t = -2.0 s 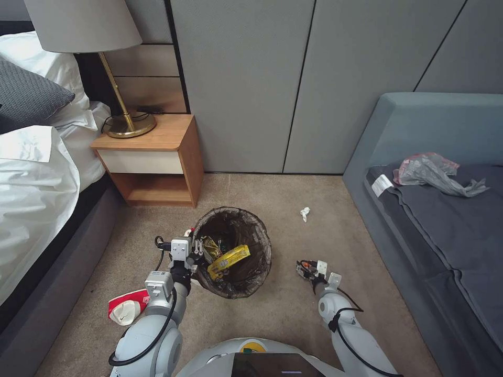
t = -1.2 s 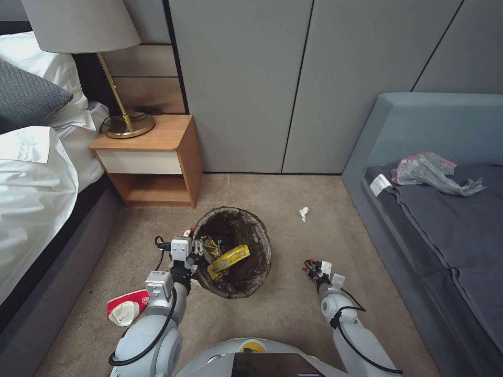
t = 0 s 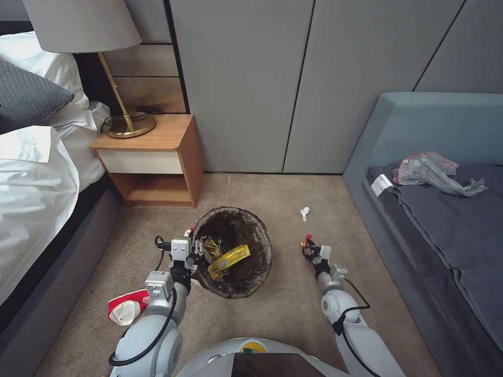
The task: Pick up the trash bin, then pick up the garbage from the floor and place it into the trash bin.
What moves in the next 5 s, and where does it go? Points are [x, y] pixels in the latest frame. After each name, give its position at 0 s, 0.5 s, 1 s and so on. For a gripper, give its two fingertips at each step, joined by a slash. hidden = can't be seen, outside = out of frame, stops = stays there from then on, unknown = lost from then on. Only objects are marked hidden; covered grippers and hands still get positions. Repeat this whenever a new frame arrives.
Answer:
small red snack wrapper: [307, 241] [280, 200] [239, 225] [229, 242] [224, 276] stops
crumpled white tissue: [305, 214] [305, 214] [305, 214] [305, 214] [305, 214] [305, 214] [305, 214] [305, 214] [308, 221] [310, 229] [312, 235]
crushed red and white paper bowl: [130, 306] [130, 306] [130, 306] [130, 306] [130, 306] [130, 306] [130, 306] [130, 306] [125, 322] [119, 337] [112, 351]
robot's right gripper: [307, 237]/[307, 237] [289, 196]/[289, 196] [247, 214]/[247, 214] [232, 236]/[227, 241] [239, 233]/[221, 254] [266, 216]/[237, 242] [335, 214]/[298, 219] [360, 212]/[320, 215] [360, 211]/[321, 214] [356, 207]/[317, 214] [351, 203]/[315, 206]

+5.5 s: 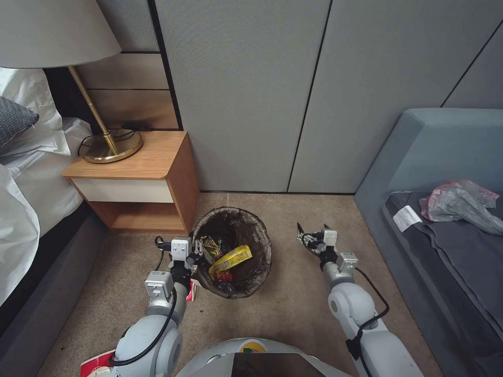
crumpled white tissue: [314, 243] [314, 243] [314, 243] [314, 243] [314, 243] [314, 242] [314, 235] [309, 210] [287, 207] [247, 229] [233, 238]
robot's right gripper: [324, 223]/[298, 222] [323, 240]/[299, 238] [323, 237]/[301, 235] [324, 242]/[302, 240] [323, 244]/[307, 243] [316, 244]/[313, 244] [314, 245]/[314, 245] [316, 241]/[316, 241] [299, 198]/[299, 198] [239, 244]/[239, 244] [238, 246]/[235, 251]

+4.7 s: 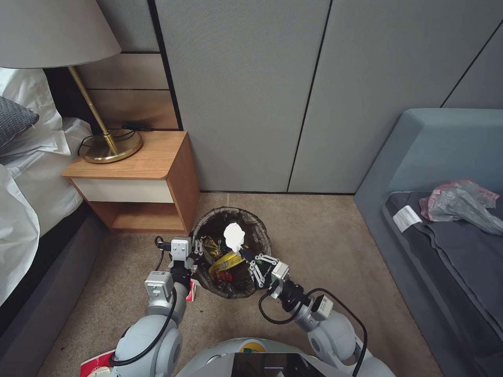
trash bin with black liner: [231, 252] [231, 252] [231, 252] [233, 255] [237, 261] [241, 268] [244, 271] [244, 270] [243, 269] [241, 266] [239, 264]
small red snack wrapper: [223, 276] [223, 276] [223, 276] [224, 278] [227, 285] [229, 292] [232, 296] [233, 295] [232, 292] [230, 290] [228, 287]
crumpled white tissue: [234, 236] [232, 251] [231, 275] [232, 278] [235, 284] [239, 291] [241, 295] [243, 294] [242, 292] [240, 290] [238, 287]
crushed red and white paper bowl: [187, 283] [187, 283] [187, 283] [187, 283] [187, 283] [187, 283] [188, 282] [192, 281] [215, 277] [243, 273] [270, 269]
crushed red and white paper bowl: [105, 367] [105, 367] [105, 367] [105, 367] [105, 367] [105, 367] [107, 365] [110, 362] [134, 342] [164, 317] [194, 293]
robot's left gripper: [201, 227]/[203, 227] [201, 227]/[203, 227] [201, 227]/[203, 227] [201, 227]/[203, 227] [207, 229]/[209, 230] [214, 241]/[216, 241] [213, 242]/[216, 242] [214, 240]/[216, 241] [210, 237]/[212, 237] stops
robot's right gripper: [238, 247]/[238, 247] [240, 245]/[232, 254] [249, 240]/[228, 265] [279, 203]/[249, 226] [337, 185]/[304, 196] [345, 183]/[310, 189] [346, 186]/[311, 191] stops

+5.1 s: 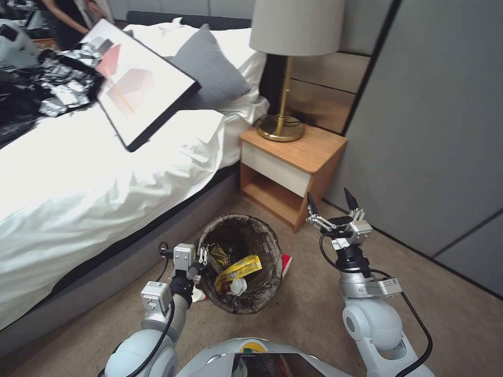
crushed red and white paper bowl: [276, 269] [296, 276] [308, 280] [308, 280] [308, 280] [308, 280] [308, 280] [308, 279] [310, 262] [307, 234] [283, 176]
robot's right gripper: [345, 190]/[310, 194] [341, 194]/[306, 199] [339, 196]/[305, 202] [326, 236]/[298, 235] [317, 277]/[293, 274] [317, 280]/[293, 276] [310, 271]/[296, 269] [306, 272]/[305, 271] [307, 267]/[307, 267] [307, 227]/[306, 227] [288, 179]/[288, 179]

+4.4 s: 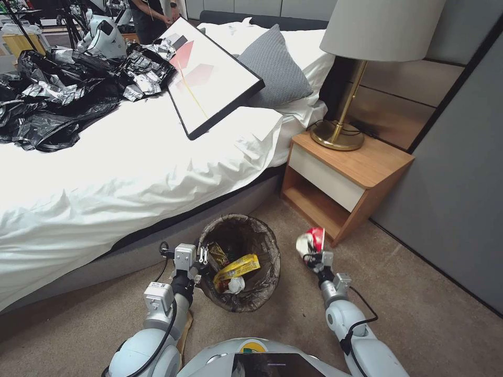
crushed red and white paper bowl: [311, 246] [288, 188] [267, 202] [248, 234] [232, 259] [235, 260] [235, 267] [236, 264] [235, 263] stops
robot's right gripper: [308, 243]/[308, 243] [299, 175]/[299, 175] [247, 223]/[247, 223] [236, 248]/[236, 248] [241, 245]/[232, 256] [249, 240]/[229, 265] [263, 236]/[240, 257] [273, 235]/[249, 256] [282, 232]/[258, 253] [328, 216]/[295, 226] [349, 223]/[313, 226]

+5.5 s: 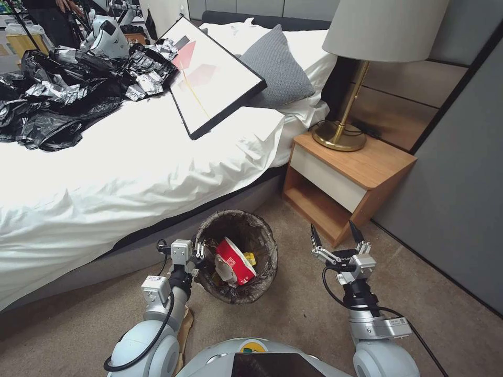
crushed red and white paper bowl: hidden hidden [271, 279] [301, 288] [325, 302] stops
robot's right gripper: [349, 222]/[313, 226] [349, 220]/[314, 224] [348, 218]/[313, 223] [346, 217]/[311, 222] [345, 218]/[311, 223] [338, 224]/[306, 230] [330, 251]/[304, 257] [337, 281]/[314, 287] [338, 296]/[317, 302] [330, 298]/[320, 301] [327, 299]/[324, 300]

